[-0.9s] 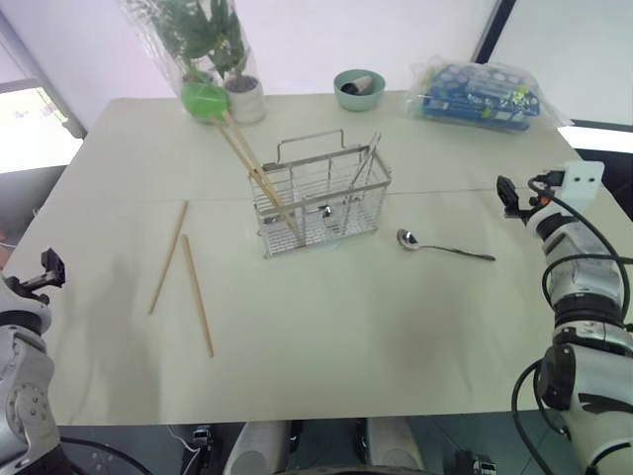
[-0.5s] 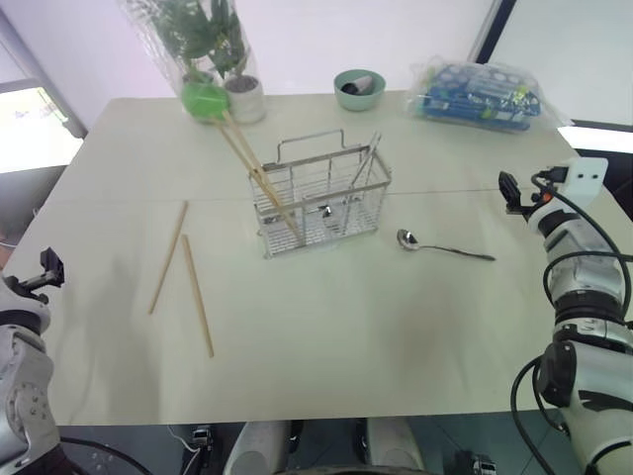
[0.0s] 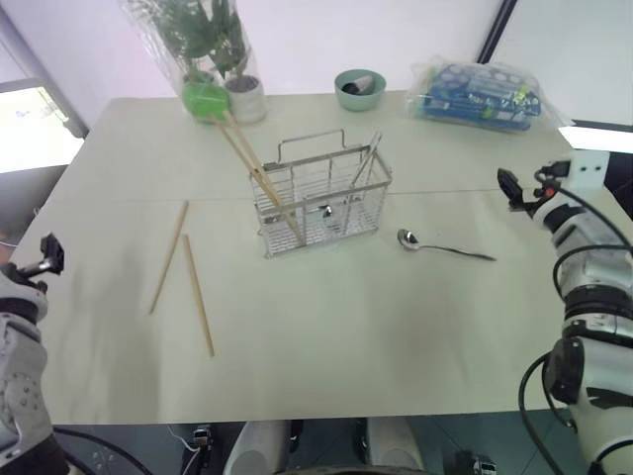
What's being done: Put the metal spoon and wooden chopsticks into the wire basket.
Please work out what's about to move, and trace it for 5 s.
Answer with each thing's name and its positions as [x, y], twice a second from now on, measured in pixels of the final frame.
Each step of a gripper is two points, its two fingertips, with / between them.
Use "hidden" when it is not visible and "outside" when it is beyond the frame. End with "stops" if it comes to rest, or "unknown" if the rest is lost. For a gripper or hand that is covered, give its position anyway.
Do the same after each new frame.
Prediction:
metal spoon: [443, 248] [443, 248] [443, 248] [444, 253] [432, 233] [388, 126] [359, 89] [353, 152] [355, 178] [358, 178] [363, 177]
left gripper: outside [229, 180]/[262, 227] [282, 201]/[302, 254] [293, 200]/[313, 252] [289, 182]/[311, 235] [284, 160]/[307, 210] [278, 142]/[304, 190] [270, 128]/[300, 174] [206, 115]/[244, 140] [158, 202]/[182, 200] [184, 214]/[192, 214]
right gripper: [547, 167]/[498, 168] [495, 173]/[471, 200] [445, 215]/[438, 247] [430, 244]/[427, 255] [420, 228]/[416, 234] [382, 119]/[376, 126] [354, 80]/[348, 86] [370, 79]/[348, 85] [404, 79]/[395, 88] [397, 154]/[403, 193] [401, 164]/[405, 205]

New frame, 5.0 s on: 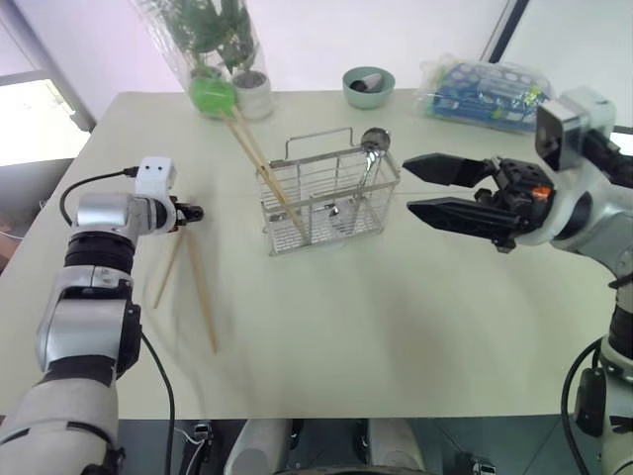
wooden chopstick: [173, 253] [160, 239] [215, 131] [269, 82] [296, 137] [302, 162] [305, 162] [309, 162] stops
wooden chopstick: [202, 291] [200, 292] [202, 291] hidden [200, 292] [201, 291] [186, 257] [148, 171] [161, 80] [282, 79] [310, 141]
left gripper: [184, 214]/[192, 214] [163, 202]/[169, 202] outside [283, 23]/[292, 20] [220, 26]/[256, 14] [171, 155]/[211, 143] [149, 208]/[172, 203] [95, 109]/[109, 105] [51, 30]/[58, 28] [258, 0]/[266, 0] [287, 45]/[326, 44]
right gripper: [401, 164]/[405, 205] [405, 158]/[409, 196] [408, 156]/[408, 190] [414, 152]/[410, 184] [421, 146]/[415, 177] [416, 149]/[412, 178] [414, 150]/[410, 180] [417, 148]/[413, 177] [418, 145]/[414, 174] [417, 143]/[411, 171] [423, 144]/[414, 171]

